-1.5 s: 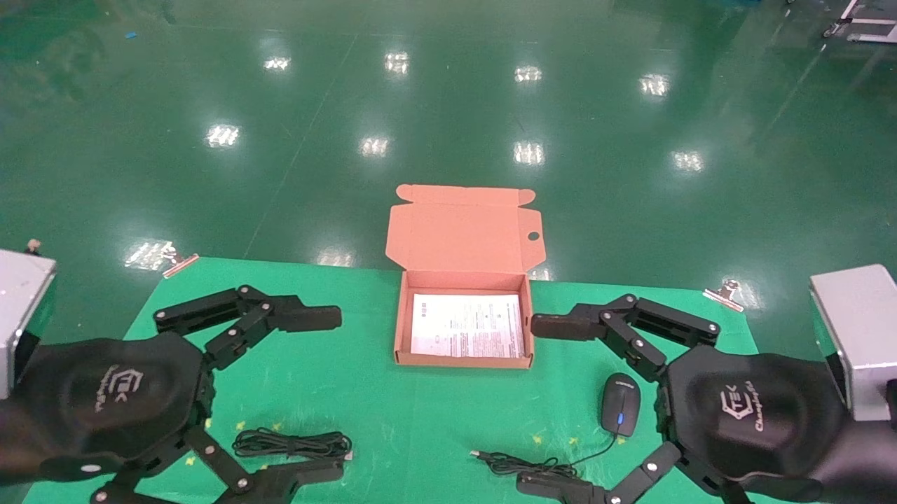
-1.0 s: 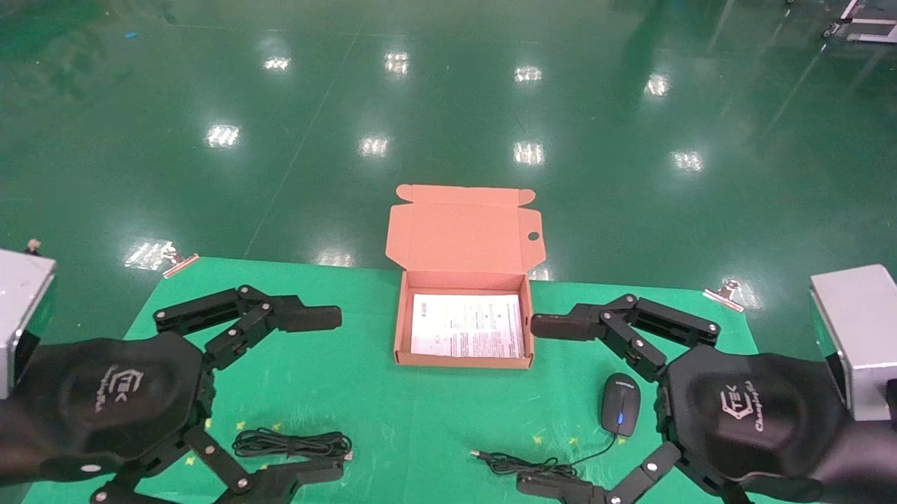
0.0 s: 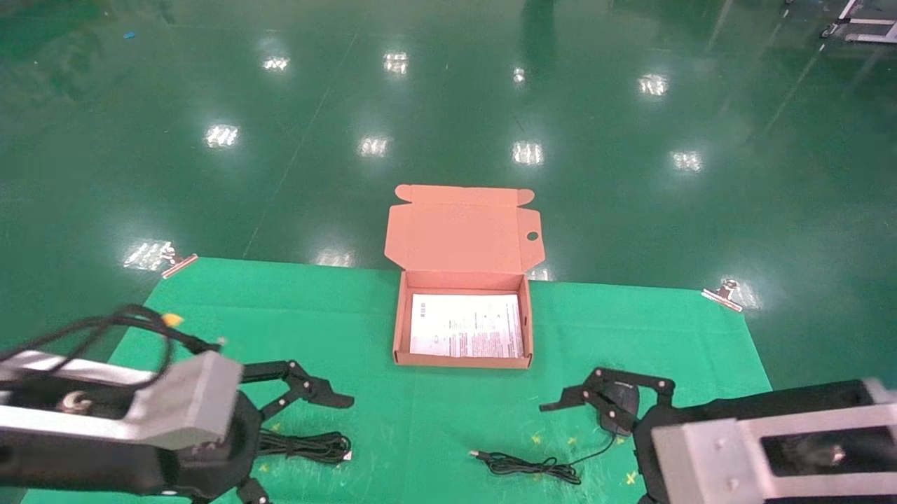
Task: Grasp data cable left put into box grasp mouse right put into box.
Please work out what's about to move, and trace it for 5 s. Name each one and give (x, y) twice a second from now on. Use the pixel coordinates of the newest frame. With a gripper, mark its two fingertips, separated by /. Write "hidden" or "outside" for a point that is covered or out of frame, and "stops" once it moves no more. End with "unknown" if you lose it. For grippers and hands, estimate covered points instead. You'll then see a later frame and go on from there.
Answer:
coiled black data cable: (293, 445) (293, 445) (293, 445) (293, 445) (293, 445) (293, 445) (293, 445) (293, 445) (294, 441) (293, 427) (286, 378)
black wired mouse: (619, 405) (619, 405) (619, 405) (619, 405) (619, 405) (619, 405) (619, 405) (619, 405) (619, 405) (620, 400) (630, 377)
robot's left gripper: outside/(347, 422) outside/(320, 437) outside/(297, 440) (281, 503)/(294, 441) (283, 484)/(293, 427) (278, 478)/(286, 422) (279, 474)/(286, 420) (282, 469)/(287, 426) (285, 459)/(288, 438) (286, 452)/(287, 444) (279, 411)/(280, 404)
robot's right gripper: outside/(551, 429) outside/(564, 458) outside/(579, 451) outside/(569, 459) outside/(557, 461) outside/(552, 447) (569, 501)/(555, 443) (566, 496)/(554, 447) (561, 486)/(555, 458) (559, 474)/(557, 466) (593, 401)/(593, 397)

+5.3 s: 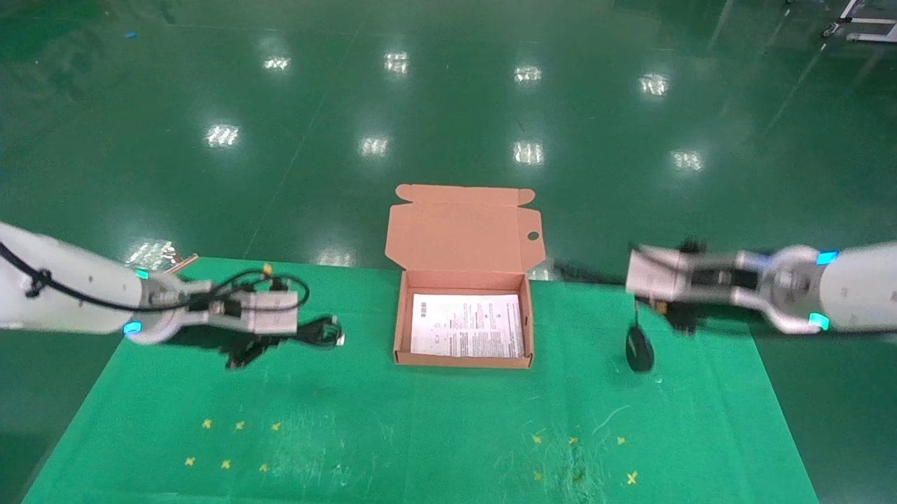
coiled black data cable: (283, 335) (306, 226) (319, 141) (295, 157) (267, 178) (251, 190) (251, 190) (266, 201) (304, 228) (395, 266) (441, 293)
black wired mouse: (639, 349) (532, 258) (445, 186) (441, 198) (431, 252) (431, 297) (442, 318) stops
robot's left gripper: (280, 348)/(280, 341) (311, 220)/(310, 214) (315, 155)/(315, 148) (286, 170)/(285, 163) (249, 200)/(248, 193) (243, 204)/(242, 197) (243, 204)/(242, 197) (246, 207)/(245, 200) (298, 238)/(297, 232) (380, 269)/(380, 263) (427, 293)/(427, 287)
robot's right gripper: (616, 302)/(616, 298) (524, 142)/(525, 137) (456, 89)/(457, 84) (447, 119)/(447, 114) (434, 188)/(434, 184) (439, 247)/(439, 243) (465, 287)/(466, 283) (467, 296)/(467, 291) (478, 293)/(481, 279) (535, 273)/(544, 239) (583, 276)/(599, 227)

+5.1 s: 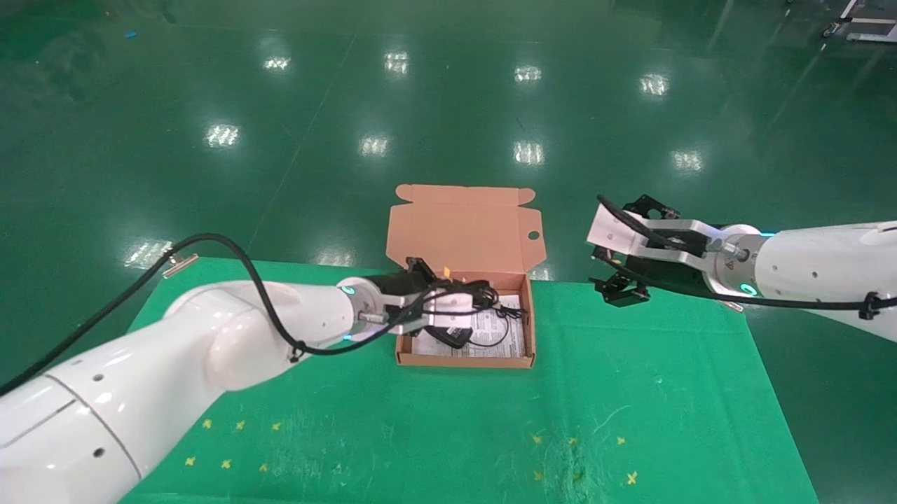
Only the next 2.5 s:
robot's left gripper: (432, 296)/(433, 290) (446, 299)/(447, 293) (443, 300)/(445, 287) (424, 245)/(423, 214) (411, 282)/(400, 235) (417, 334)/(397, 283)
robot's right gripper: (587, 278)/(605, 227) (596, 282)/(615, 229) (597, 278)/(616, 225) (617, 230)/(638, 172) (600, 279)/(620, 223) (559, 352)/(578, 295)

